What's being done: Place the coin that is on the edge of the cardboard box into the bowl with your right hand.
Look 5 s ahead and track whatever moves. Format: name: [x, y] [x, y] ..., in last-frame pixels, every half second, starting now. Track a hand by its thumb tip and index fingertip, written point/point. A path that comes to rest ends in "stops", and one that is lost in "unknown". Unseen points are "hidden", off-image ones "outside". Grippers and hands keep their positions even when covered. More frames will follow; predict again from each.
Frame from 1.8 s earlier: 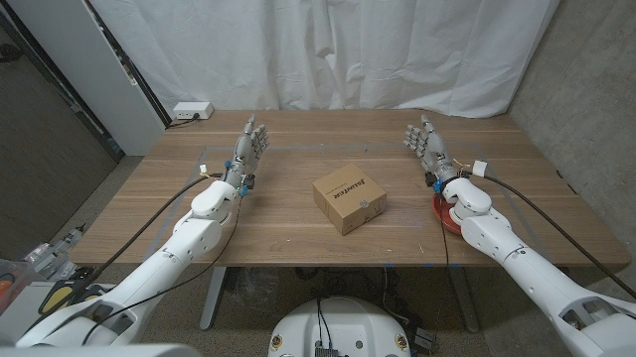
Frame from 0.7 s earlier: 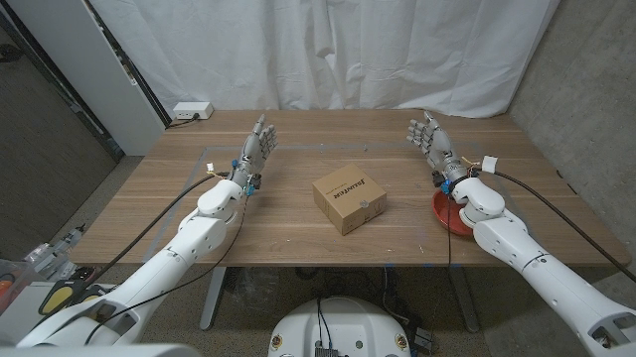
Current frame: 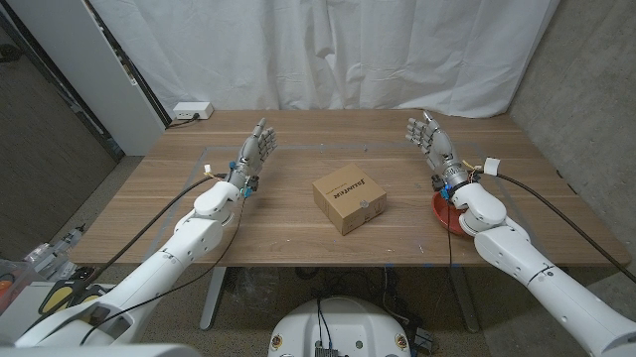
right robot hand: [425, 112]/[409, 120] [423, 114]/[408, 120] [422, 115]/[406, 119] [423, 117]/[406, 121] [424, 119]/[406, 122] [427, 121]/[409, 123] [428, 124]/[411, 124] [425, 130]/[411, 128] [420, 133]/[410, 130] [420, 137]/[412, 132] [420, 143]/[412, 136]

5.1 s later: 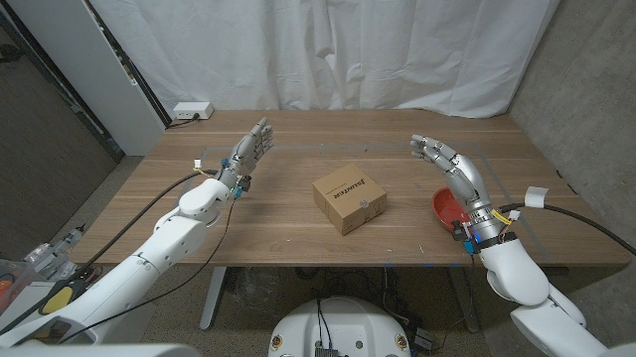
right robot hand: [419, 144]/[412, 137] [419, 151]/[414, 138] [419, 158]/[415, 140] [417, 165]/[415, 142] [411, 172]/[410, 149] [405, 179]/[404, 156] [404, 187]/[403, 162] [400, 192]/[397, 169] [395, 197]/[390, 175] [390, 202]/[384, 181] [389, 207]/[382, 187]

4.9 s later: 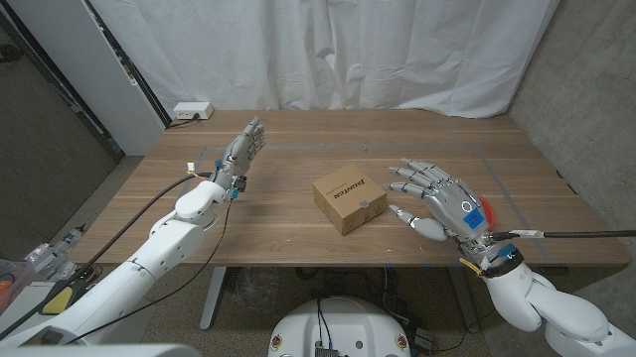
right robot hand: [390, 206]/[383, 186] [389, 210]/[381, 191] [389, 212]/[380, 195] [388, 215]/[379, 199] [388, 219]/[378, 203] [385, 220]/[375, 203] [380, 219]/[370, 202] [377, 213]/[370, 195] [376, 209]/[372, 189] [375, 210]/[370, 195] [373, 212]/[366, 201]

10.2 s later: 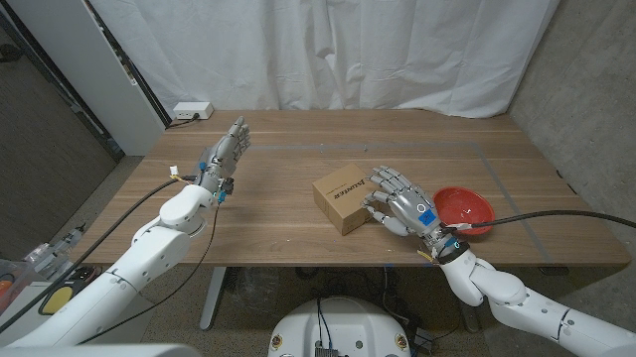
small silver coin: [364, 203] [363, 203] [364, 201] [363, 199] [363, 196] [367, 191] [373, 186] [380, 182] [390, 176] [400, 174] [410, 173]
right robot hand: [366, 206]/[364, 202] [366, 206]/[363, 202] [367, 204]/[365, 200] [366, 202]/[365, 197] [366, 199]/[365, 194] [370, 194]/[369, 189] [375, 189]/[375, 184] [381, 184]/[381, 179] [391, 178]/[391, 174] [401, 176]/[401, 172] [412, 176]/[412, 172]

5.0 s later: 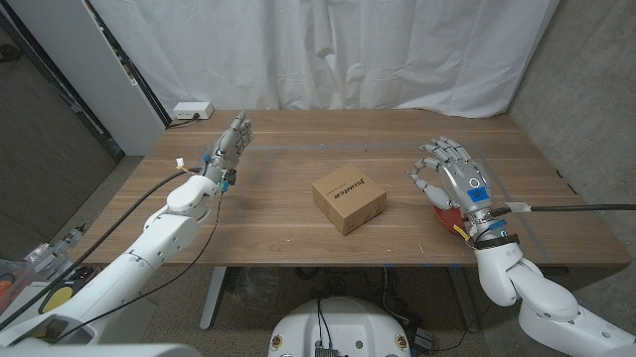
small silver coin: [410, 173] [421, 179] [432, 181] [444, 184] [452, 189] [455, 194] [458, 199] [459, 203] [458, 207] [457, 210] [455, 211]
right robot hand: [412, 176]/[412, 172] [422, 181]/[423, 178] [433, 183]/[434, 179] [445, 187]/[446, 183] [453, 191]/[454, 187] [456, 196]/[457, 192] [459, 201]/[459, 197] [461, 205]/[461, 201] [459, 209]/[459, 205] [458, 212]/[458, 208] [456, 212]/[456, 209]

